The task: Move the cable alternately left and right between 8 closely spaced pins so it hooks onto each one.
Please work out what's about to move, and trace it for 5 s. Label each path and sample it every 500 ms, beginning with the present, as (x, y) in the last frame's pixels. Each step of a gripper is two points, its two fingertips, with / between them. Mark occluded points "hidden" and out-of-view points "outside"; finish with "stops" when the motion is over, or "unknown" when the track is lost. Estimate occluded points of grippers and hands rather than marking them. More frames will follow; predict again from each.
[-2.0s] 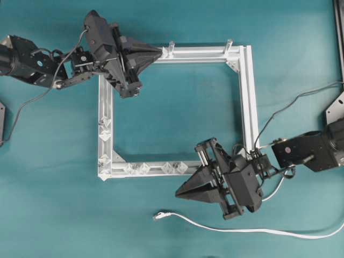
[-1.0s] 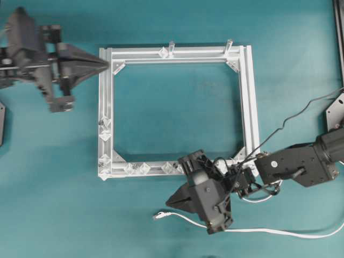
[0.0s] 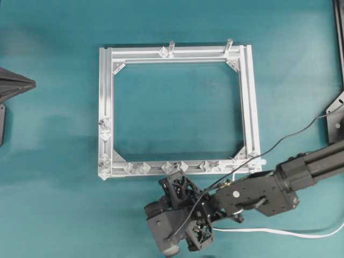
white cable: (279, 210) (280, 210) (282, 211) (290, 211) (294, 211) (294, 210) (290, 207) (288, 204) (285, 198) (285, 198) (284, 195)
right gripper: (173, 207)/(178, 221) (176, 214)/(178, 218) (184, 210)/(186, 213) (212, 205)/(213, 208) (232, 206)/(232, 209) (243, 199)/(241, 202) (245, 192)/(242, 194) (243, 185)/(240, 187) (241, 174)/(237, 176) (240, 173)/(237, 175) (238, 165)/(235, 167)

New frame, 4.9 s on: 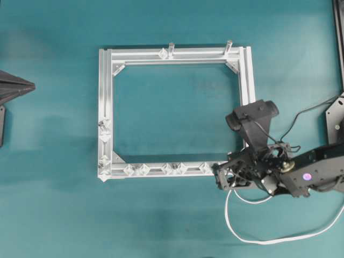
white cable: (284, 197) (282, 188) (280, 184) (278, 184) (277, 187) (275, 189) (274, 190) (273, 190) (273, 190) (270, 189) (265, 187)
right gripper: (239, 170)/(236, 172) (234, 144)/(231, 146) (228, 132)/(224, 134) (219, 135)/(216, 137) (208, 148)/(205, 150) (201, 160)/(198, 163) (199, 173)/(196, 175) (197, 177)/(194, 179) (197, 177)/(193, 180) (193, 190)/(190, 192) (183, 202)/(180, 204)

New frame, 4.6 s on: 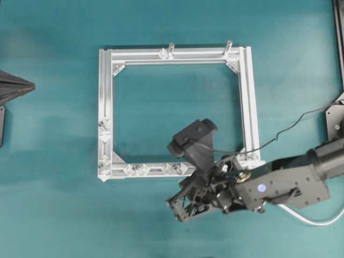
white cable: (270, 189) (264, 187) (259, 185) (257, 183) (256, 182) (256, 180) (255, 178) (255, 177) (254, 175) (251, 172) (250, 174)
right gripper: (192, 193)/(189, 195) (181, 204)/(178, 206) (169, 215)/(166, 217) (165, 206)/(162, 208) (163, 192)/(160, 195) (161, 179)/(158, 181) (159, 163)/(156, 165) (157, 148)/(155, 150) (154, 133)/(151, 136) (145, 124)/(143, 126) (132, 137)/(130, 140)

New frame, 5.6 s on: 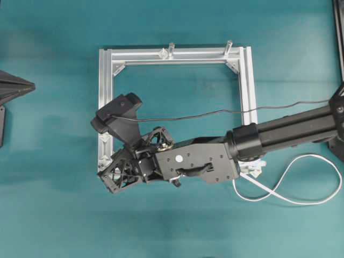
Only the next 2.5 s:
white cable: (250, 178) (248, 178) (246, 178) (237, 177) (227, 176) (221, 176)
right gripper: (131, 164)/(128, 166) (126, 174)/(123, 176) (127, 179)/(124, 181) (112, 183)/(109, 185) (97, 186)/(94, 189) (89, 189)/(86, 191)

